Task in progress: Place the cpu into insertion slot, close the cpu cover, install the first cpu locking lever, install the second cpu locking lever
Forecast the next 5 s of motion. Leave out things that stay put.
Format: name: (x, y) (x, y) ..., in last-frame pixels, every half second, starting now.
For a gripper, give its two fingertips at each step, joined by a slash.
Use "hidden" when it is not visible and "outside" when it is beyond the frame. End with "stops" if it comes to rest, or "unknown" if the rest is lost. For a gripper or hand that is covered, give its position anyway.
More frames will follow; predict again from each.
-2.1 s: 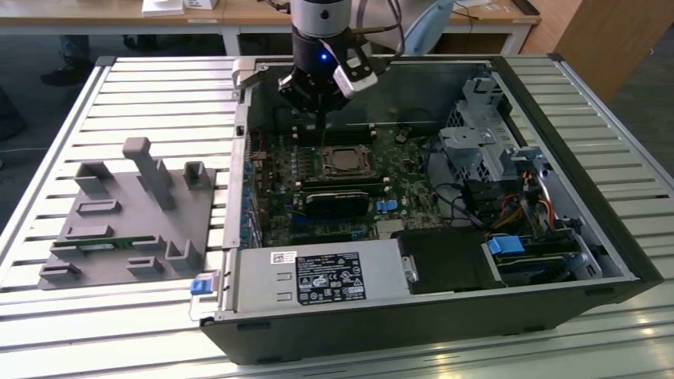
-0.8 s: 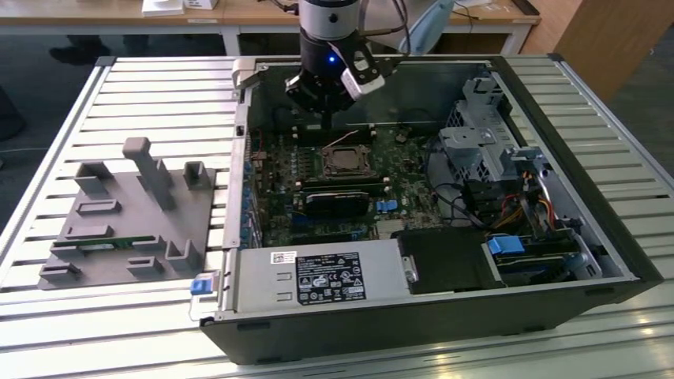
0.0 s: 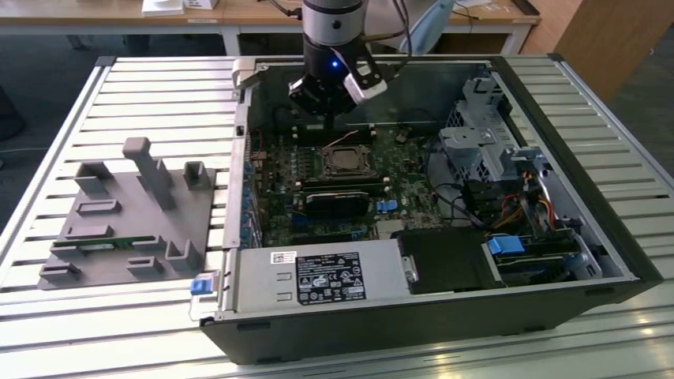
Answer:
gripper: (329, 128)/(328, 128) (331, 129)/(331, 129) (331, 130)/(331, 130) (331, 131)/(331, 131) (333, 131)/(333, 131) (335, 131)/(335, 131) (337, 132)/(336, 132) (340, 132)/(339, 132) stops

